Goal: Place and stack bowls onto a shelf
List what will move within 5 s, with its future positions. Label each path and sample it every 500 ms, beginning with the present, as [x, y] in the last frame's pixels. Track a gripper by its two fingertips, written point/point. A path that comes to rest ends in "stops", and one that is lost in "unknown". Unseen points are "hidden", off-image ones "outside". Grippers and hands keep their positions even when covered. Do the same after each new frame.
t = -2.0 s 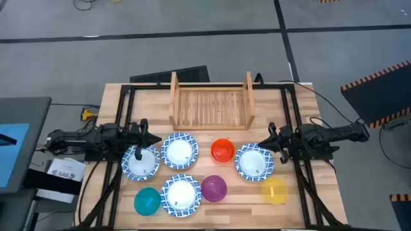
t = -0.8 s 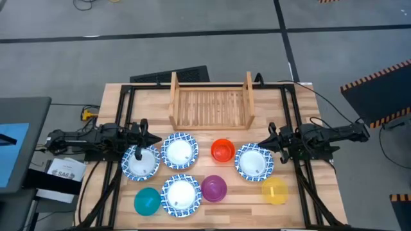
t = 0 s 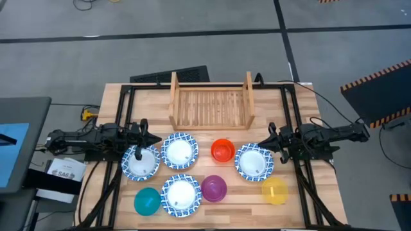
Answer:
robot's right gripper: [258, 146]/[258, 145] [258, 146]/[258, 145] [260, 143]/[260, 141] [283, 112]/[282, 111] [262, 132]/[265, 131] [269, 162]/[277, 161] [275, 167]/[283, 166] [269, 163]/[276, 163] [267, 161]/[274, 161] stops

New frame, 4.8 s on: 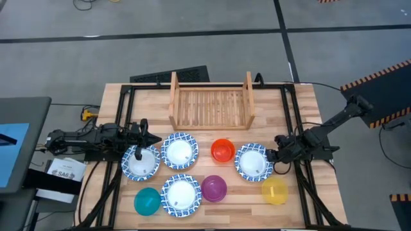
blue patterned paper bowl: [254, 162] [253, 165] [242, 162] [221, 133] [214, 107] [209, 99] [198, 96] [194, 98] [192, 101] stops
robot's right gripper: [269, 160]/[273, 160] [269, 161]/[270, 161] [264, 162]/[265, 162] [231, 130]/[232, 130] [231, 100]/[231, 100] [217, 97]/[218, 97] [211, 95]/[212, 95] [206, 106]/[206, 106] [205, 106]/[206, 107] [206, 101]/[212, 102] [211, 102]/[217, 99]

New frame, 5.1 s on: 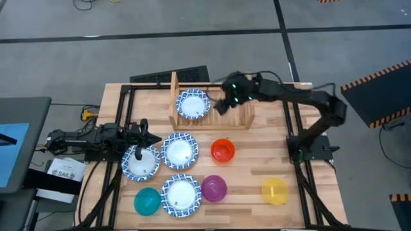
blue patterned paper bowl: [193, 104] [193, 104] [193, 104] [193, 104] [193, 104] [193, 104] [193, 104] [188, 104] [184, 105] [175, 105] [173, 105]
red plastic bowl: [223, 150] [223, 150] [223, 150] [226, 144] [241, 111] [253, 87] [258, 96] [251, 101] [240, 103] [230, 107] [238, 107]
wooden slatted shelf: [212, 106] [212, 106] [212, 106] [212, 106] [212, 106] [212, 106] [212, 106] [207, 107] [202, 107] [191, 108] [189, 108]
robot's right gripper: [214, 109]/[220, 105] [234, 149]/[239, 146] [232, 151]/[239, 151] [233, 153]/[235, 153] [235, 132]/[235, 132] [273, 82]/[273, 82] [278, 97]/[278, 97] [259, 104]/[259, 104] [249, 104]/[249, 104] [239, 108]/[239, 108] [243, 109]/[243, 109]

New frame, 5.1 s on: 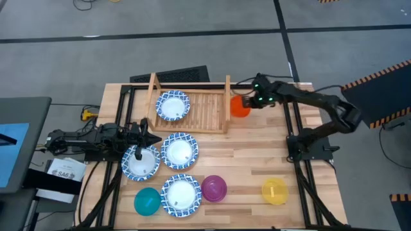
blue patterned paper bowl: [173, 105] [173, 105] [173, 105] [173, 105] [173, 105] [173, 105] [185, 107] [197, 108] stops
red plastic bowl: [240, 107] [234, 76] [198, 93] [197, 106] [203, 106] [209, 106] [226, 106] [239, 106] [234, 111] [230, 116] [227, 117]
wooden slatted shelf: [189, 108] [189, 108] [189, 108] [189, 108] [189, 108] [189, 108] [203, 109] [218, 110] stops
robot's right gripper: [250, 106]/[250, 106] [243, 76]/[243, 76] [209, 90]/[209, 90] [207, 101]/[207, 101] [206, 105]/[206, 105] [211, 106]/[211, 106] [235, 99]/[235, 99] [253, 95]/[253, 95] [242, 116]/[242, 116] [240, 131]/[240, 131] [237, 122]/[237, 122]

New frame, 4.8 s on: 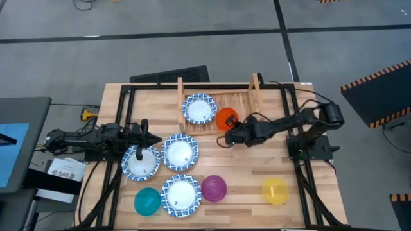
red plastic bowl: [227, 119] [228, 114] [230, 109] stops
robot's right gripper: [236, 126]/[236, 126] [236, 119]/[236, 119] [237, 115]/[238, 116] [236, 113]/[239, 118] [233, 110]/[238, 116] [220, 118]/[225, 119] [223, 140]/[225, 136] [230, 152]/[231, 146] [245, 171]/[246, 165] [279, 184]/[281, 177] [278, 181]/[281, 175]

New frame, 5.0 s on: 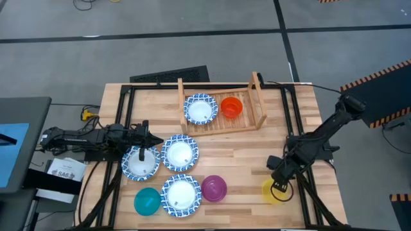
yellow plastic bowl: [275, 191] [275, 191] [263, 177] [243, 153] [223, 130] [223, 115] [224, 105] [229, 102] [231, 102] [230, 103] [229, 104]
robot's right gripper: [278, 181]/[281, 175] [277, 182]/[280, 175] [277, 182]/[279, 179] [259, 181]/[260, 181] [231, 132]/[231, 133] [228, 109]/[229, 109] [230, 110]/[230, 110] [239, 112]/[239, 113] stops

